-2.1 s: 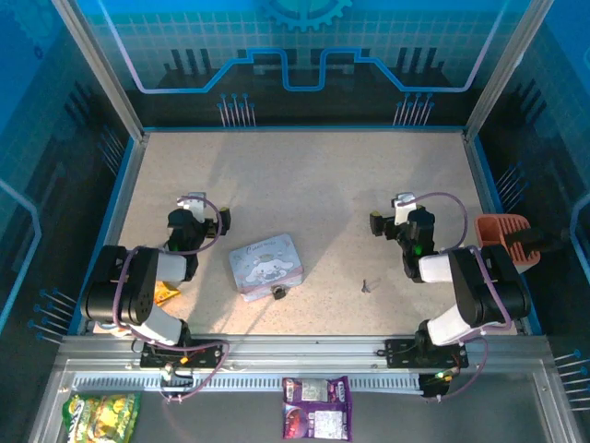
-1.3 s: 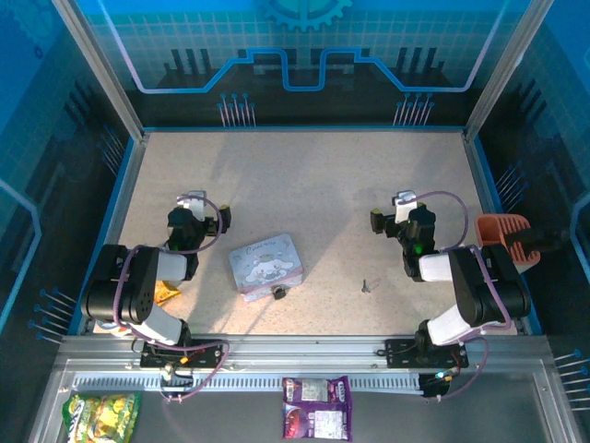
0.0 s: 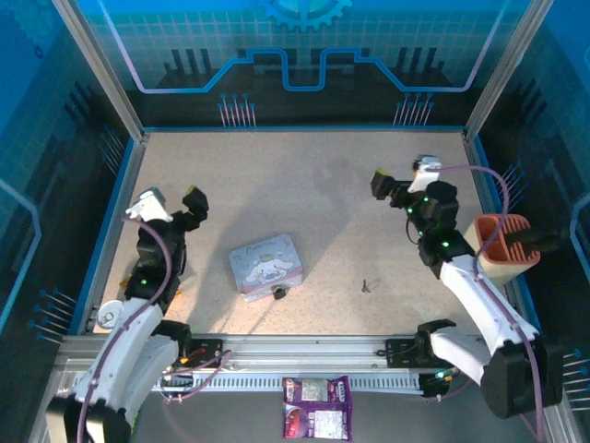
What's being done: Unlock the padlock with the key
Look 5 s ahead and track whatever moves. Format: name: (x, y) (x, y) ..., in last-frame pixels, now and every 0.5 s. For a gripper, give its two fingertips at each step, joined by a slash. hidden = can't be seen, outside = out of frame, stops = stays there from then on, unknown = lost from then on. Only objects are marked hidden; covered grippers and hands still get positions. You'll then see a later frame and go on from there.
small metal key: (365, 287) hidden hidden hidden hidden hidden hidden (359, 295) (361, 296) (354, 280) (341, 252)
robot's left gripper: (164, 203)/(194, 189) (204, 231)/(229, 222) (251, 245)/(278, 257) (252, 247)/(279, 261) (254, 244)/(280, 259) (253, 244)/(280, 258) (252, 244)/(279, 257) (251, 244)/(279, 258) (251, 244)/(279, 258) (251, 244)/(279, 258) (274, 244)/(294, 261)
robot's right gripper: (380, 172)/(412, 173) (361, 214)/(390, 216) (347, 266)/(373, 265) (362, 289)/(378, 290) (361, 290)/(374, 292) (365, 291)/(371, 291) (366, 291)/(370, 291) (366, 291)/(370, 291) (359, 288)/(366, 289) (363, 288)/(364, 288) (350, 263)/(351, 263)

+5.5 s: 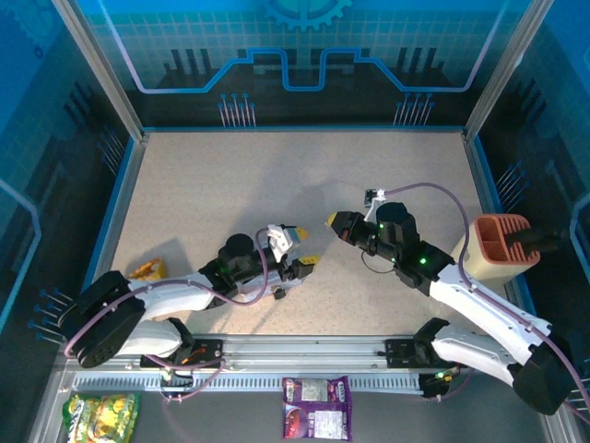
small metal key: (328, 223) (327, 219) (325, 222) (320, 226) (318, 223) (312, 214) (317, 236) (321, 253) stops
robot's left gripper: (309, 236)/(319, 256) (316, 225)/(324, 243) (321, 225)/(327, 238) (322, 227)/(326, 234) (322, 229)/(322, 229) (308, 212)/(308, 212) (310, 244)/(310, 244) (309, 257)/(309, 257) stops
robot's right gripper: (331, 218)/(332, 218) (332, 210)/(332, 211) (328, 214)/(328, 214) (321, 219)/(321, 219) (323, 218)/(323, 218) (331, 215)/(343, 211) (322, 249)/(328, 237) (317, 257)/(320, 248) (316, 259)/(318, 250) (316, 259)/(318, 251) (317, 256)/(317, 255)

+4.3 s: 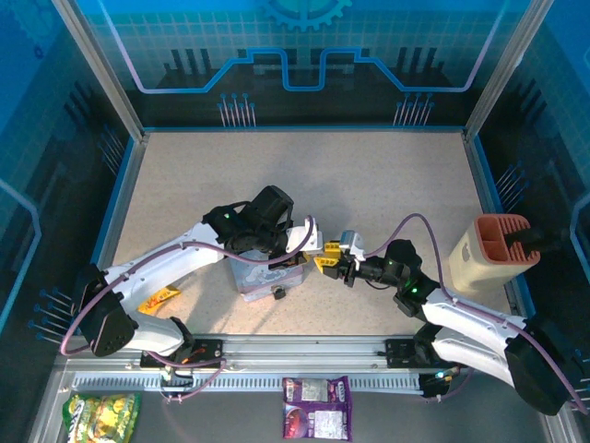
small metal key: (320, 255) (319, 255) (318, 246) (314, 233) (313, 230) (310, 231) (309, 231) (309, 232) (311, 233) (311, 248) (312, 257)
robot's left gripper: (308, 258)/(308, 258) (307, 258)/(307, 259) (299, 237)/(302, 255) (291, 216)/(296, 231) (297, 222)/(299, 234) (302, 228)/(303, 236) (304, 230)/(304, 238) (305, 231)/(305, 231) (308, 232)/(308, 232) (307, 246)/(307, 246) (308, 256)/(308, 256)
robot's right gripper: (316, 259)/(318, 251) (316, 257)/(317, 254) (321, 251)/(321, 250) (321, 233)/(321, 233) (321, 233)/(321, 232) (317, 234)/(318, 234) (315, 234)/(315, 234) (315, 235)/(315, 234) (313, 244)/(320, 230) (317, 258)/(322, 244) (314, 265)/(317, 255)

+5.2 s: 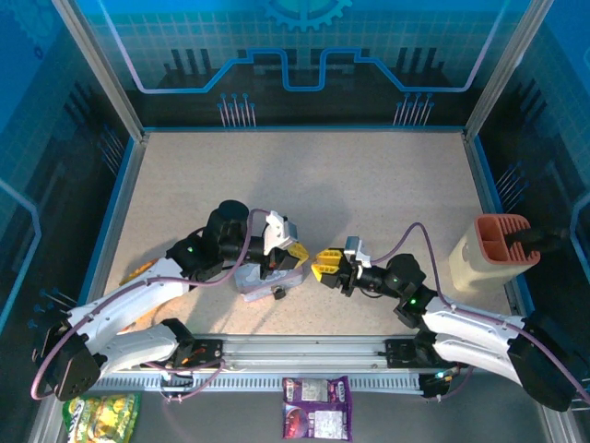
small metal key: (312, 258) (312, 262) (312, 262) (317, 258) (332, 254) (332, 253) (331, 253) stops
blue cartoon tin box: (266, 267) (266, 267) (266, 267) (266, 267) (266, 267) (266, 267) (268, 256) (271, 243) (273, 230) stops
small black padlock: (278, 293) (278, 293) (278, 293) (278, 293) (278, 293) (278, 293) (279, 283) (279, 272) (279, 261) stops
robot's left gripper: (308, 256)/(308, 257) (308, 259)/(308, 259) (308, 261)/(308, 261) (299, 237)/(303, 247) (252, 249)/(265, 253) (233, 292)/(253, 296) (236, 298)/(260, 300) (245, 277)/(266, 277) (246, 257)/(266, 256) (256, 259)/(275, 258) (273, 265)/(293, 264)
robot's right gripper: (313, 266)/(316, 258) (313, 268)/(315, 261) (313, 266)/(313, 265) (319, 262)/(319, 262) (336, 258)/(336, 257) (336, 257)/(337, 256) (335, 258)/(335, 258) stops

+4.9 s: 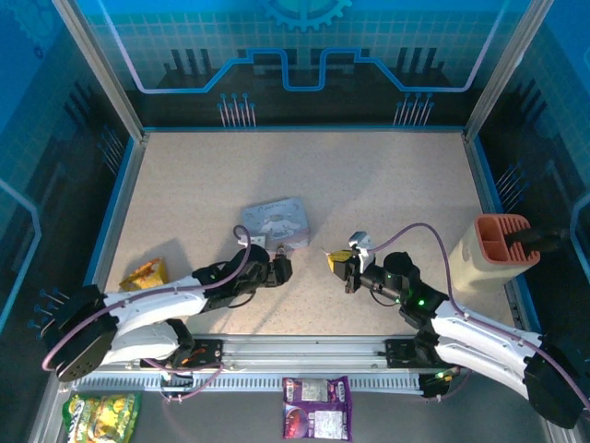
small metal key: (326, 253) (326, 253) (325, 252) (324, 252) (324, 252) (326, 252) (322, 258) (311, 260) (306, 260) stops
blue cartoon tin box: (276, 227) (276, 226) (276, 222) (277, 221) (277, 218) (277, 217) (285, 221) (295, 223) (300, 224) stops
small black padlock: (280, 258) hidden hidden hidden hidden hidden hidden (298, 242) stops
robot's left gripper: (269, 267)/(288, 266) (276, 254)/(295, 253) (275, 249)/(293, 249) (278, 250)/(294, 249) (281, 245)/(289, 244) (286, 245)/(289, 245) (291, 245)/(293, 245) (298, 244)/(300, 243) stops
robot's right gripper: (331, 257)/(331, 256) (331, 256)/(331, 256) (329, 256)/(330, 255) (329, 256)/(329, 256) (329, 256)/(329, 255) (330, 257)/(330, 257) (326, 263)/(326, 263) (313, 267)/(313, 267) (309, 265)/(309, 265) stops

